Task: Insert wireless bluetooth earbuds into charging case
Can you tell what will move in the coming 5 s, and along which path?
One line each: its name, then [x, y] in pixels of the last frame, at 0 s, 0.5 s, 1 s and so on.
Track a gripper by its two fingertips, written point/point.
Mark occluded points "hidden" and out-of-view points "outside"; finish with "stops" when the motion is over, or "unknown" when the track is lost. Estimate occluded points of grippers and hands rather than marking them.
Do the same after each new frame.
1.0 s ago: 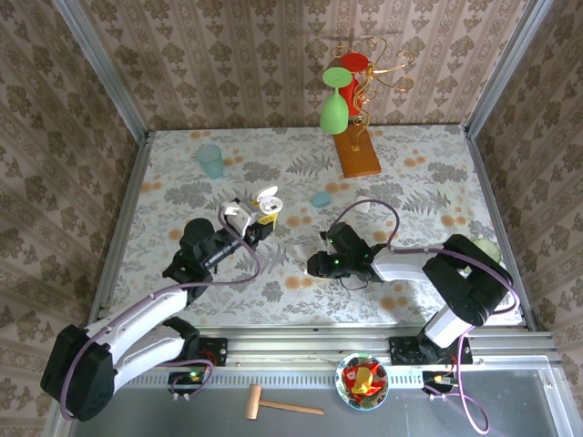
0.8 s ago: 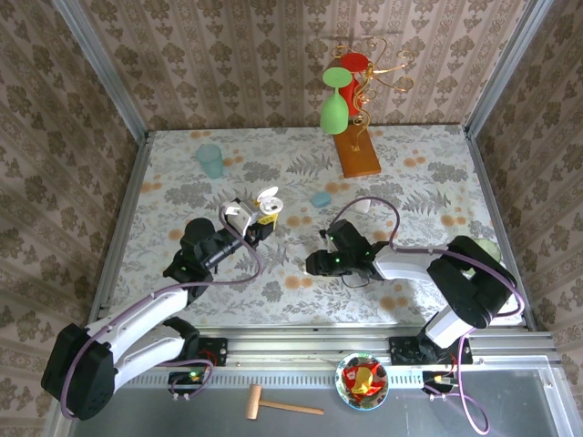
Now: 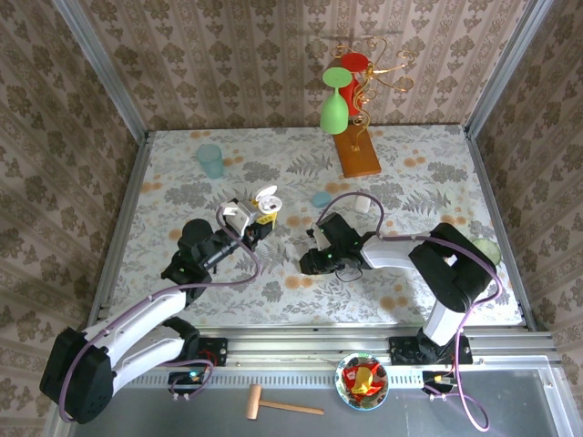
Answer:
white earbud charging case: [269, 200] [269, 200] [272, 202] [278, 207] [285, 215] [286, 217] [286, 217] [287, 214] [288, 214] [288, 214] [286, 208]
white wireless earbud: [302, 271] [302, 272] hidden hidden hidden [292, 218] [290, 219] [290, 218] hidden hidden hidden
robot's left gripper: [267, 204]/[275, 212] [267, 204]/[275, 212] [270, 206]/[278, 213] [276, 209]/[283, 217] [286, 217]/[290, 227] [287, 219]/[290, 229] [287, 219]/[290, 229] [287, 217]/[291, 227] [288, 218]/[292, 229] [288, 216]/[291, 226] [285, 206]/[290, 216]
robot's right gripper: [300, 268]/[305, 267] [300, 267]/[302, 266] [314, 241]/[316, 240] [314, 206]/[316, 205] [299, 210]/[300, 208] [296, 215]/[297, 214] [293, 218]/[296, 215] [294, 210]/[307, 194] [286, 191]/[305, 183] [289, 206]/[308, 198] [299, 204]/[311, 208]

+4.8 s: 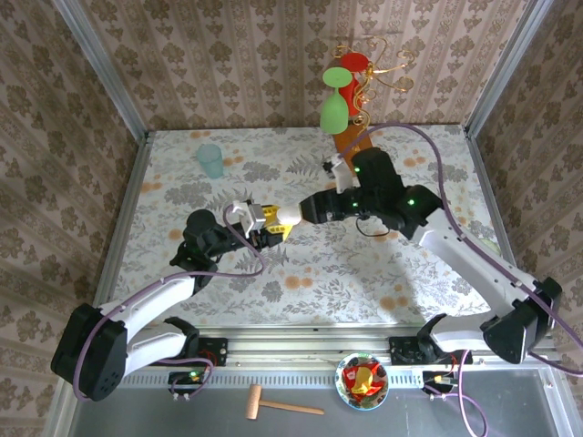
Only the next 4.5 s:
white earbud charging case: [289, 214] [284, 202] [286, 200] [294, 199] [301, 207] [308, 215] [313, 221] stops
robot's left gripper: [287, 214]/[291, 224] [284, 200]/[289, 210] [284, 199]/[290, 208] [274, 201]/[293, 229] [266, 221]/[287, 246] [262, 219]/[284, 243] [190, 194]/[225, 200] [179, 210]/[211, 211] [176, 206]/[207, 206] unknown
robot's right gripper: [300, 207]/[317, 200] [292, 201]/[296, 211] [290, 200]/[291, 203] [306, 195]/[307, 197] [312, 211]/[315, 214] [312, 211]/[327, 219] [370, 184]/[403, 185] [390, 202]/[422, 202] [389, 203]/[420, 202] unknown

